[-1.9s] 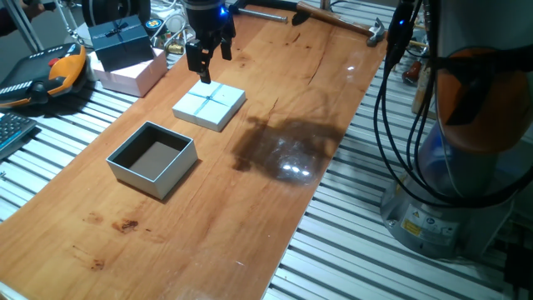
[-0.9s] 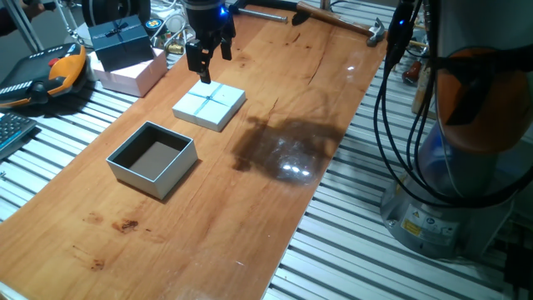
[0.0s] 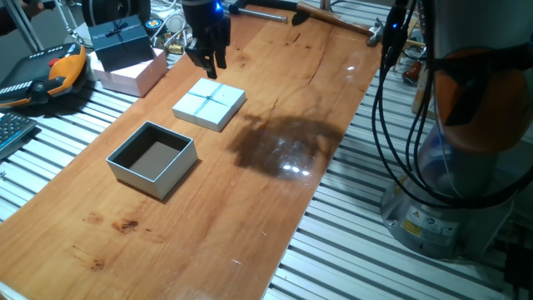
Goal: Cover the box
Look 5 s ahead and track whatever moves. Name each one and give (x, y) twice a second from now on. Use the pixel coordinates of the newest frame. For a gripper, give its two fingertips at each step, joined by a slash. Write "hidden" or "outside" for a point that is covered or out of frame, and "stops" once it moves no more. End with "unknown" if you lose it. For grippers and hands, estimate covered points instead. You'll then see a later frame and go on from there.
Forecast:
gripper: (212, 77)/(222, 68) (217, 75)/(218, 73) (218, 75)/(218, 75) (220, 80)/(220, 80) (222, 80)/(222, 80) (220, 85)/(220, 85) (219, 83)/(219, 83) (217, 83)/(217, 83) (213, 81)/(213, 81) (215, 81)/(215, 81) (218, 80)/(218, 80)

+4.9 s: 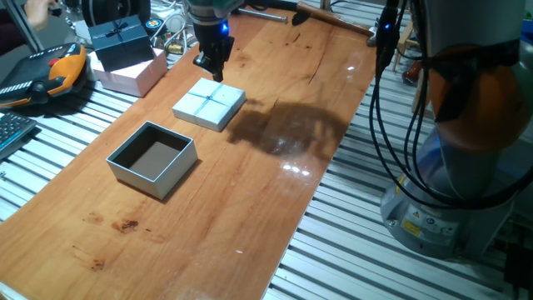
gripper: (218, 80)/(218, 80) (218, 80)/(218, 80) (218, 80)/(218, 80) (218, 80)/(218, 80) (219, 82)/(219, 82) (218, 86)/(218, 86) (215, 91)/(217, 89) (214, 93)/(216, 91) (211, 96)/(217, 90) stops

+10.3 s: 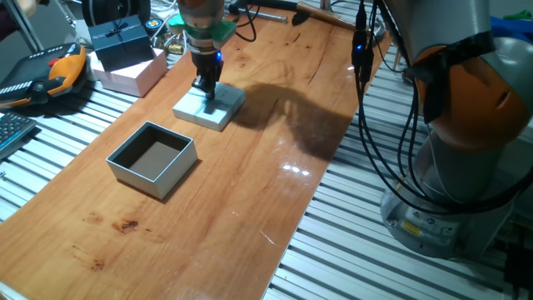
light blue box lid with ribbon: (209, 103) (208, 101) (208, 97) (209, 96) (209, 95) (208, 94) (202, 92) (196, 93) (191, 98) (187, 100) (186, 102)
gripper: (209, 98)/(209, 98) (208, 94)/(208, 94) (207, 90)/(208, 89) (207, 88)/(208, 88) (208, 88)/(208, 88) (207, 88)/(207, 87) (200, 85)/(201, 84) (195, 85)/(196, 85) (190, 90)/(191, 89) (186, 92)/(186, 92) (184, 94)/(184, 94)

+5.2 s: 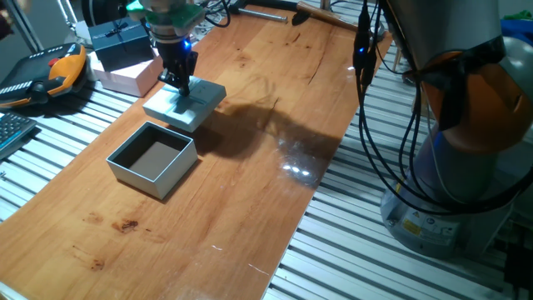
light blue box lid with ribbon: (185, 103) (184, 103) (183, 103) (179, 103) (168, 110) (157, 124) (150, 136) (148, 140) (146, 143) stops
gripper: (184, 94)/(184, 93) (184, 94)/(184, 94) (184, 94)/(184, 94) (180, 94)/(180, 94) (168, 99)/(168, 98) (156, 111)/(156, 111) (147, 125)/(147, 124) (144, 131)/(145, 131) (143, 132)/(144, 132) stops

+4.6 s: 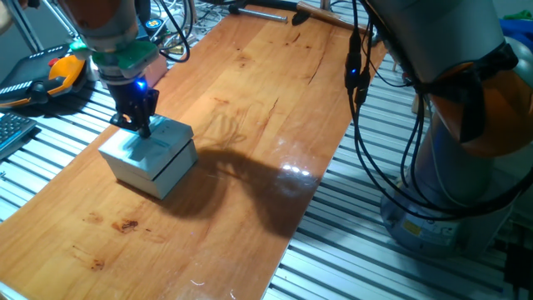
light blue box lid with ribbon: (147, 146) (147, 148) (147, 148) (147, 148) (147, 148) (147, 148) (147, 149) (147, 149) (148, 150) (151, 157) (151, 157)

